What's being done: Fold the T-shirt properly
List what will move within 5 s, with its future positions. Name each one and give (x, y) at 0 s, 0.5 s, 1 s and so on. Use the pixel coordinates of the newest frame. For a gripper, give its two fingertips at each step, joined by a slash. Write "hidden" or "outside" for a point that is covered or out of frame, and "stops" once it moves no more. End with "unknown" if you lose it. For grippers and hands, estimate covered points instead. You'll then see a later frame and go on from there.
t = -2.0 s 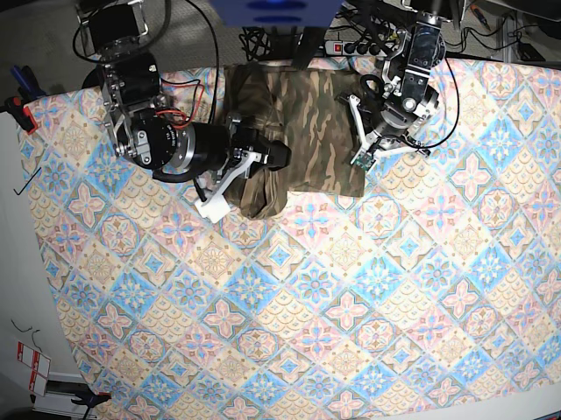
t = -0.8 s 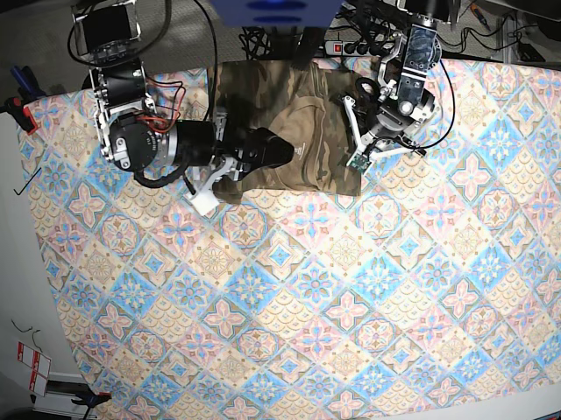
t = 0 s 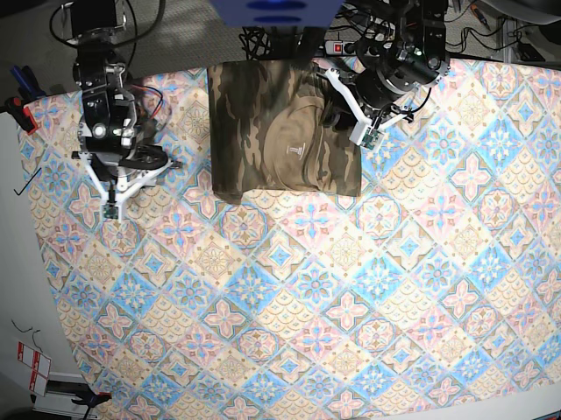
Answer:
camouflage T-shirt: (285, 129) (285, 129) (285, 130) (284, 132) (288, 132) (308, 126) (323, 125) (331, 124) stops
robot's left gripper: (332, 116)/(325, 112) (330, 123)/(289, 102) (305, 121)/(270, 108) (284, 125)/(279, 124) (303, 138)/(301, 138) (340, 133)/(338, 133) (362, 129)/(360, 129) (371, 128)/(369, 128) (396, 130)/(372, 124) (470, 122)/(436, 121) (432, 132)/(432, 132)
robot's right gripper: (148, 171)/(129, 168) (140, 166)/(121, 163) (140, 160)/(121, 157) (141, 160)/(122, 157) (139, 157)/(120, 153) (138, 156)/(119, 153) (179, 139)/(160, 139) (204, 129)/(185, 130) (204, 128)/(186, 128) (199, 128)/(180, 128) (202, 135)/(193, 136)

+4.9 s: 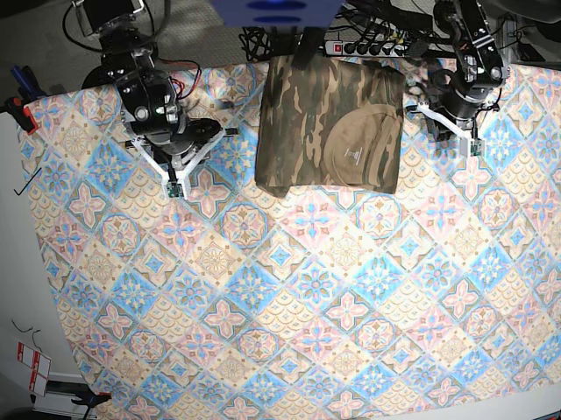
camouflage T-shirt: (330, 123) (324, 123) (318, 123) (317, 123) (316, 123) (316, 123) (316, 123) (316, 123) (315, 124) (312, 125) (310, 126)
robot's left gripper: (433, 130)/(432, 130) (402, 128)/(402, 127) (385, 144)/(384, 144) (382, 171)/(381, 171) (394, 155)/(393, 155) (438, 147)/(402, 145) (399, 140)/(366, 134) (403, 140)/(375, 135) (385, 136)/(354, 130) (361, 141)/(332, 138) (355, 138)/(347, 137)
robot's right gripper: (202, 145)/(192, 146) (227, 101)/(226, 102) (219, 109)/(219, 109) (250, 94)/(250, 94) (245, 103)/(245, 103) (240, 105)/(240, 105) (216, 109)/(216, 109) (215, 108)/(215, 108) (220, 98)/(220, 98) stops

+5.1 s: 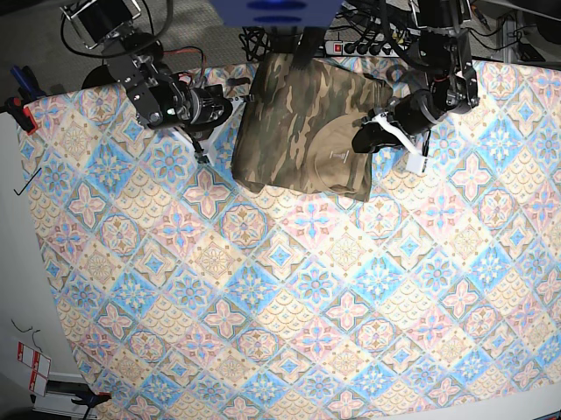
camouflage T-shirt: (309, 126) (309, 130) (309, 134) (310, 143) (312, 159) (315, 175) (316, 185) stops
robot's left gripper: (353, 137)/(349, 137) (353, 140)/(350, 140) (344, 151)/(341, 149) (346, 186)/(343, 182) (353, 217)/(351, 213) (319, 230)/(318, 225) (315, 229)/(314, 225) (311, 233)/(309, 224) (333, 269)/(318, 230) (354, 222)/(354, 222) (361, 147)/(361, 147)
robot's right gripper: (220, 100)/(219, 100) (220, 100)/(219, 100) (219, 101)/(218, 101) (219, 101)/(218, 101) (206, 113)/(205, 113) (200, 118)/(199, 118) stops

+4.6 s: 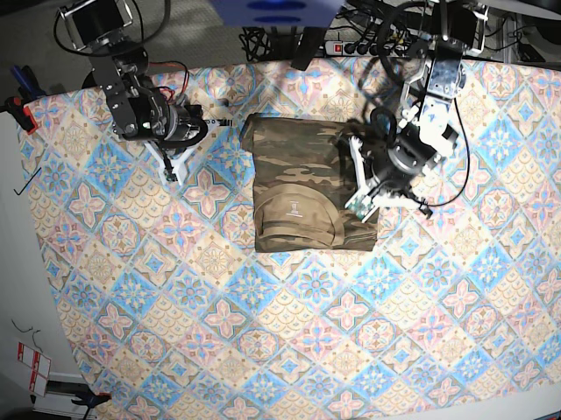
robot's left gripper: (361, 200)/(361, 200) (363, 142)/(363, 142) (397, 149)/(397, 149) (425, 108)/(424, 108) (395, 37)/(395, 37) (377, 11)/(376, 11) (379, 17)/(379, 17) (370, 26)/(370, 26) (365, 28)/(365, 28) (363, 36)/(363, 36) (363, 41)/(363, 41)
robot's right gripper: (199, 121)/(198, 121) (199, 119)/(198, 119) (199, 115)/(199, 115) (212, 122)/(212, 122) (161, 88)/(160, 88) (140, 2)/(139, 2) outside (140, 43)/(139, 43) (136, 35)/(135, 35) (134, 21)/(133, 22) (134, 23)/(134, 23)

